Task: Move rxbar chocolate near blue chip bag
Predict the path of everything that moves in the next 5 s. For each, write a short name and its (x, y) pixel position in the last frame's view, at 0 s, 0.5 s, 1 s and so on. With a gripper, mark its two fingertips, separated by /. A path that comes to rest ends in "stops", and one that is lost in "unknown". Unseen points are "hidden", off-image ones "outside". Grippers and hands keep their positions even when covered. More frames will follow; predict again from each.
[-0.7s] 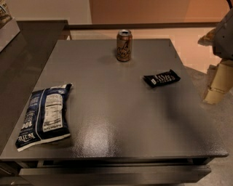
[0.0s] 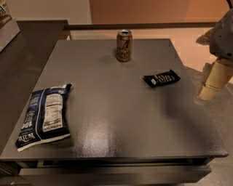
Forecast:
robot gripper: (199, 102)/(197, 41) (189, 96)/(191, 42) (179, 89)/(184, 42) (175, 90)/(178, 49) (171, 92)/(175, 55) (168, 93)/(173, 58) (166, 94)/(173, 60) (164, 92)/(170, 64) (163, 89)/(167, 68) (162, 86)/(165, 71) (163, 83)/(165, 73)

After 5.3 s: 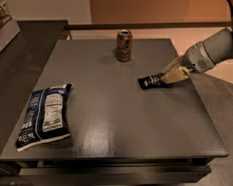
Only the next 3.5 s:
black RXBAR chocolate bar: (155, 81) (146, 85) (133, 86) (114, 91) (101, 97) (93, 101) (92, 104) (92, 107)
robot gripper: (162, 80)/(163, 72) (154, 76)/(154, 71) (140, 75)/(140, 71) (121, 78)/(120, 74) (107, 83)/(106, 79) (99, 88)/(98, 84) (97, 94)/(96, 84) (97, 99)/(96, 83)

